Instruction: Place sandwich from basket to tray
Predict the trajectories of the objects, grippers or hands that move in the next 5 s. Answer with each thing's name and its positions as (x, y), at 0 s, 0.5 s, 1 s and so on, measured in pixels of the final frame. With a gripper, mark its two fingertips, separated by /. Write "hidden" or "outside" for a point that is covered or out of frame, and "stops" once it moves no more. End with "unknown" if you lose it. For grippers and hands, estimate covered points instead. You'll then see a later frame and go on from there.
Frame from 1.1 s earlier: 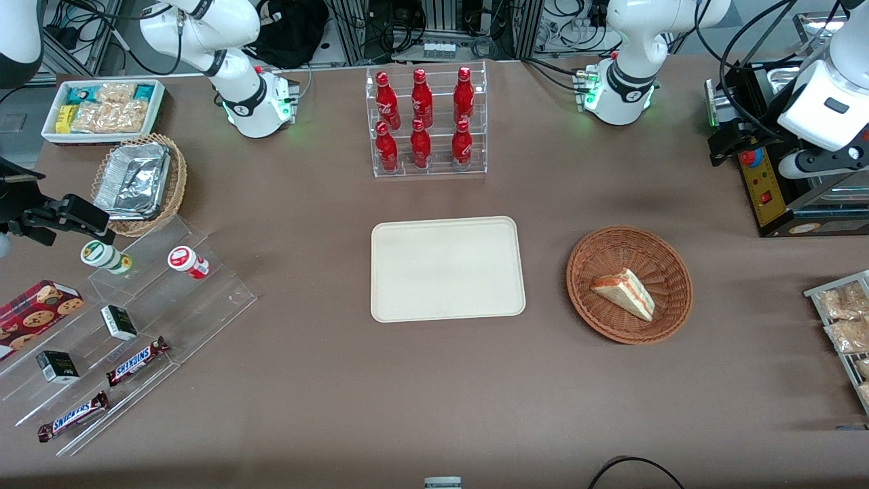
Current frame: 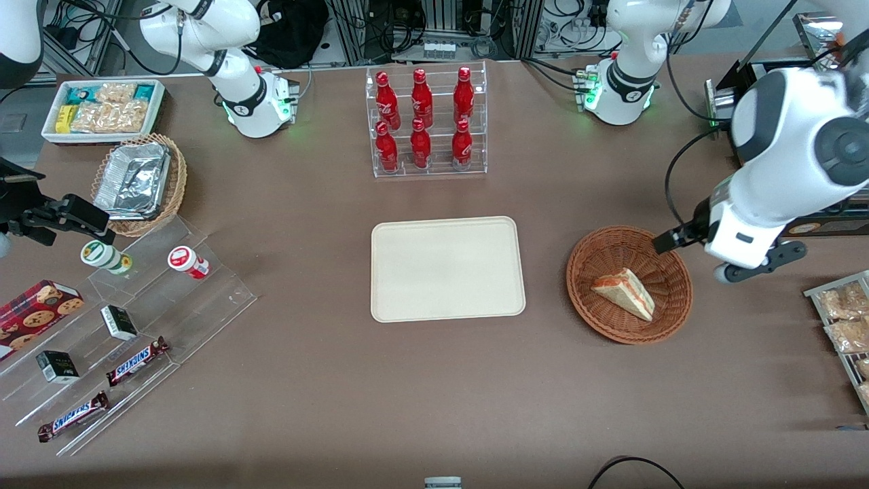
triangular sandwich: (625, 293) (625, 293) (625, 293) (625, 293) (625, 293) (627, 293) (645, 289) (600, 280) (511, 267) (456, 255) (452, 252)
gripper: (659, 250)/(702, 232) (644, 274)/(667, 243) (630, 288)/(646, 254) (620, 292)/(636, 258) (614, 297)/(629, 265) (617, 292)/(627, 272) (638, 280)/(641, 275) (602, 267)/(606, 262) (501, 241)/(506, 238) (449, 233)/(455, 232) (448, 231)/(453, 230)

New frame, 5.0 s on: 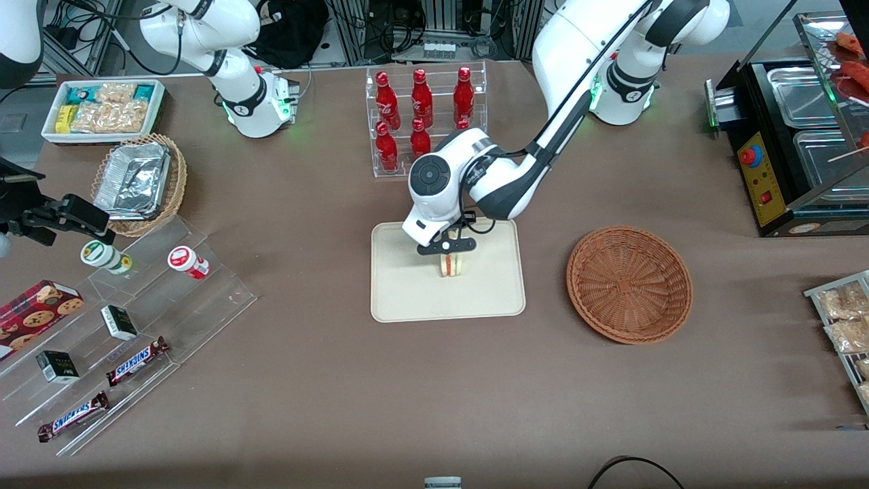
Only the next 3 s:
gripper: (448, 231)/(454, 230) (443, 236)/(456, 234) (431, 235)/(469, 227) (509, 211)/(554, 192) (625, 178)/(678, 160) (709, 161)/(767, 151) (722, 167)/(779, 162)

